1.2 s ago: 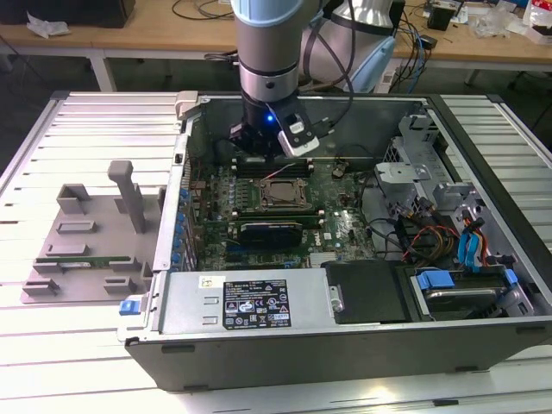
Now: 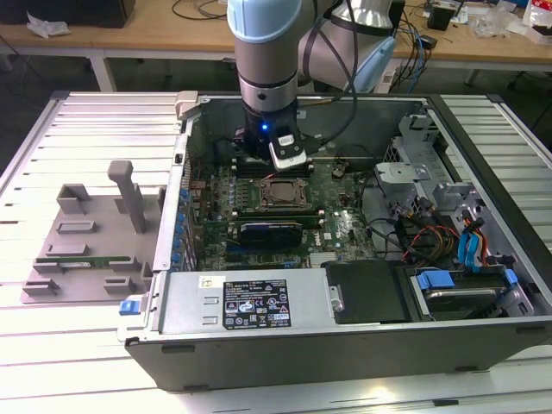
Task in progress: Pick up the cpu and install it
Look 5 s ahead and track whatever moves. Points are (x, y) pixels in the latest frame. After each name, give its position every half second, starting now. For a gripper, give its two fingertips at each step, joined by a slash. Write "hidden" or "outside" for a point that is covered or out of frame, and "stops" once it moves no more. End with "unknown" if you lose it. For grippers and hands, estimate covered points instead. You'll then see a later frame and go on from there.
gripper: (274, 171)/(274, 171) (277, 171)/(277, 171) (281, 169)/(281, 169) (281, 168)/(281, 168) (281, 168)/(281, 168) (281, 170)/(281, 170) (284, 171)/(284, 171) (285, 173)/(285, 173) (285, 175)/(285, 175) stops

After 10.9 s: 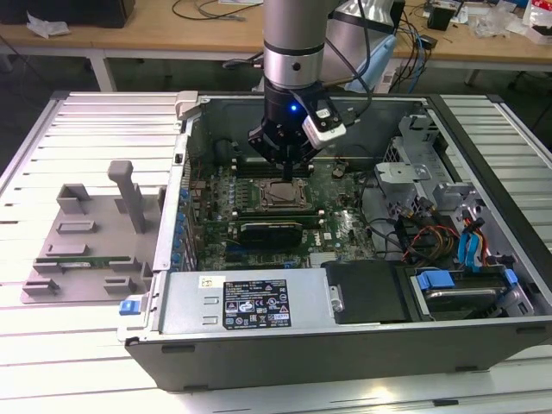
gripper: (288, 179)/(287, 179) (288, 179)/(287, 179) (289, 188)/(289, 188) (290, 193)/(289, 193) (287, 194)/(287, 194) (283, 195)/(282, 195) (280, 197)/(279, 197) (275, 200)/(274, 200) (272, 205)/(272, 205) (270, 210)/(270, 210) (266, 207)/(266, 207)

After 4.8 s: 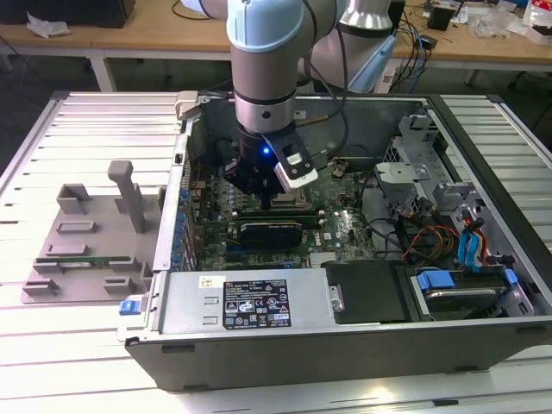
gripper: (268, 206)/(267, 206) (266, 207)/(266, 207) (266, 207)/(265, 207) (266, 207)/(265, 207) (264, 208)/(264, 208) (264, 206)/(263, 206) (262, 206)/(261, 206) (260, 206)/(260, 206) (260, 200)/(260, 200) (261, 189)/(260, 189) (278, 187)/(278, 187)

